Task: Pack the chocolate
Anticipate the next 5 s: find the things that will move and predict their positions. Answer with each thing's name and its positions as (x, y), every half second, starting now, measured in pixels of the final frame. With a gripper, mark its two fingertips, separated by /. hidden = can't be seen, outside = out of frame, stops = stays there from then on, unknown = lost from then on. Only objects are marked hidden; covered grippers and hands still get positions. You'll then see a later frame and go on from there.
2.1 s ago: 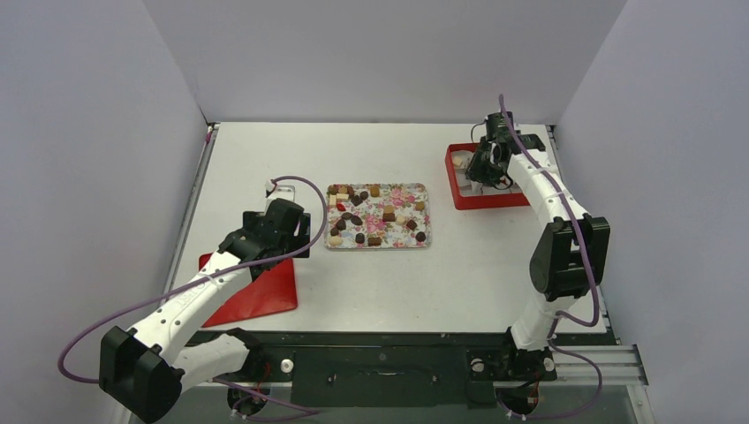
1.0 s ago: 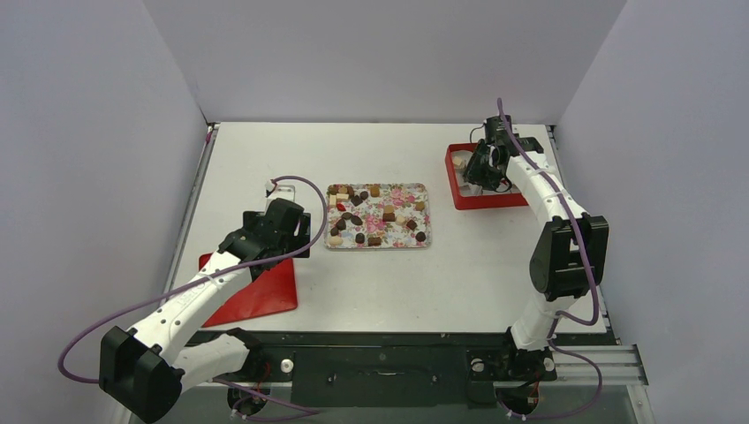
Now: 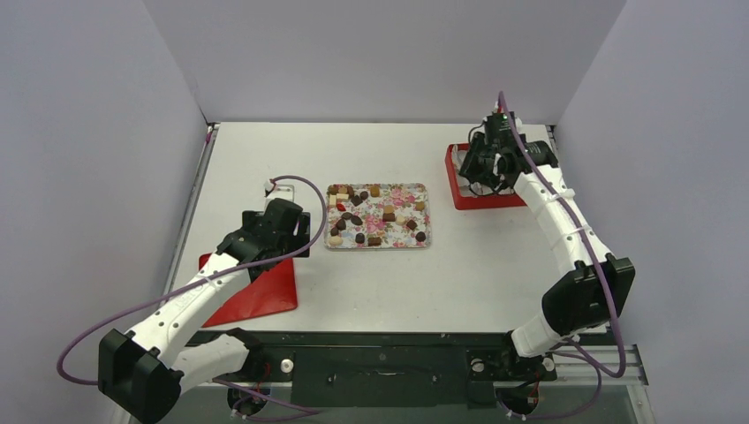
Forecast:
metal tongs: (470, 171) (444, 196) (417, 221) (390, 245) (389, 249) (394, 240) (400, 229) (420, 208) (467, 187) (493, 178) (500, 177)
brown rectangular chocolate: (374, 241) (374, 241) (374, 241) (374, 241) (374, 241) hidden hidden hidden (473, 175) hidden hidden
right gripper: (463, 175)/(479, 170) (437, 199)/(452, 194) (410, 223)/(424, 218) (383, 248)/(397, 242) (384, 249)/(394, 245) (389, 241)/(400, 238) (395, 231)/(406, 228) (416, 210)/(426, 207) (463, 189)/(473, 185) (488, 180)/(498, 177) (494, 177)/(504, 175)

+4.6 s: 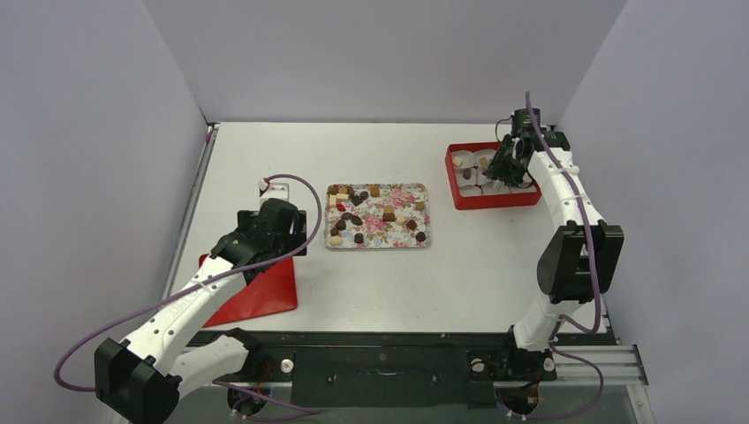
metal tongs: (497, 177) (500, 177) (500, 177) (500, 176) (489, 165) (455, 179) (411, 215) (394, 231) (396, 231) (398, 232) (399, 237)
right gripper: (491, 178)/(502, 176) (494, 176)/(505, 175) (493, 176)/(506, 175) (493, 175)/(507, 174) (483, 168)/(497, 165) (449, 185)/(463, 179) (407, 220)/(421, 213) (389, 234)/(403, 228) stops

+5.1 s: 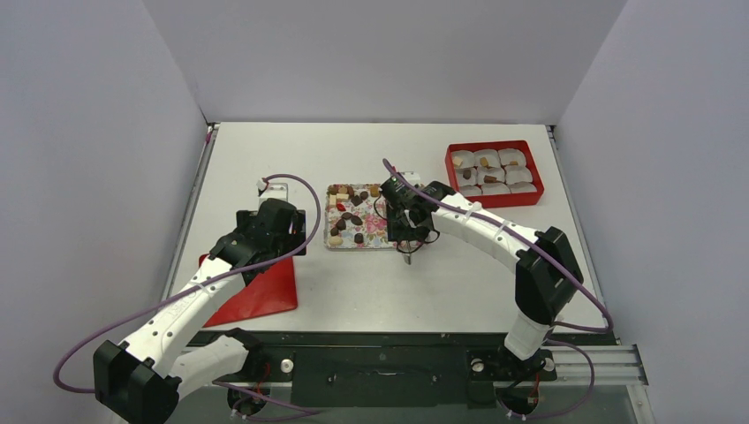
metal tongs: (399, 237) (399, 231) (409, 221) (432, 202) (501, 177) (523, 175) (524, 177) (522, 176) (523, 174) (515, 163) (465, 185)
right gripper: (393, 235)/(404, 232) (393, 231)/(404, 227) (403, 222)/(414, 219) (427, 204)/(438, 201) (497, 178)/(507, 175) (517, 176)/(528, 174) (518, 177)/(528, 176) (517, 176)/(528, 174) (516, 174)/(530, 173) (507, 167)/(522, 163) (461, 191)/(475, 185)

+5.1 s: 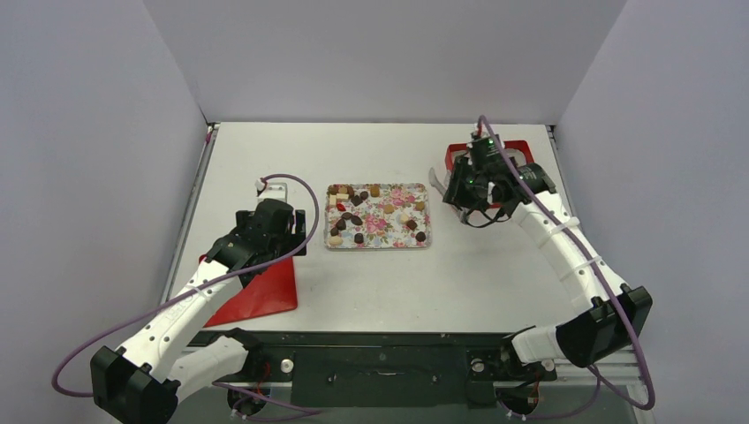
metal tongs: (448, 194) (432, 225) (429, 237) (431, 243) (432, 247) (429, 241) (427, 236) (428, 236) (430, 236) stops
dark round chocolate: (420, 237) (420, 237) (420, 237) (420, 237) (420, 237) hidden hidden hidden hidden (420, 224) (419, 221)
right gripper: (445, 200)/(459, 194) (430, 231)/(443, 224) (426, 242)/(440, 235) stops

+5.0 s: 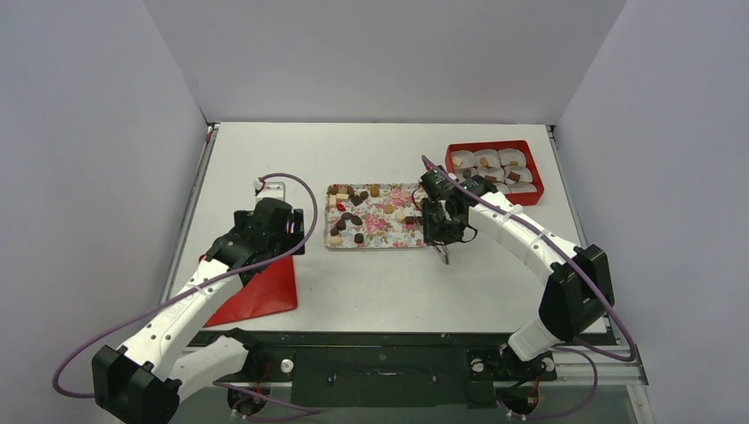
metal tongs: (432, 241) (429, 235) (431, 234) (432, 232) (431, 230) (433, 226) (442, 216) (468, 193) (478, 189) (478, 193) (477, 197)
dark round chocolate: (419, 221) (418, 219) (419, 219) (421, 217) (421, 214) (423, 211) (432, 201) (463, 177) (472, 175) (472, 181) (470, 186)
right gripper: (426, 241)/(438, 235) (425, 235)/(435, 231) (426, 234)/(437, 230) (427, 232)/(437, 228) (427, 230)/(438, 226) (428, 228)/(439, 223) (437, 218)/(448, 214) (465, 195)/(475, 192) (473, 191)/(484, 188) (473, 195)/(484, 192) (472, 198)/(484, 194)

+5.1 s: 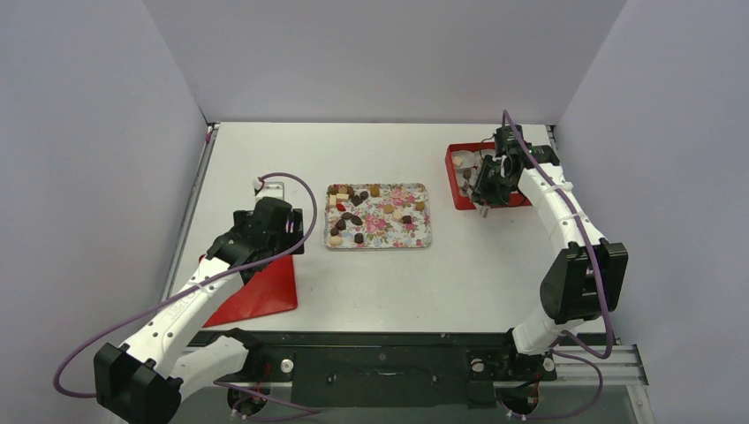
metal tongs: (477, 197) (479, 195) (480, 192) (444, 200) (407, 209) (379, 213) (371, 217) (369, 219) (370, 223) (372, 220) (377, 213)
dark oval chocolate: (356, 220) (356, 220) (356, 220) (356, 220) (356, 220) (356, 220) (356, 219) (356, 218) (357, 214) (359, 210) (364, 203)
right gripper: (472, 198)/(485, 194) (473, 197)/(486, 193) (474, 196)/(488, 192) (440, 205)/(453, 199) (404, 214)/(416, 207) (375, 218)/(387, 210) (366, 220)/(378, 213) (364, 222)/(376, 215) (365, 225)/(374, 219) (367, 222)/(377, 216) (373, 216)/(383, 210)

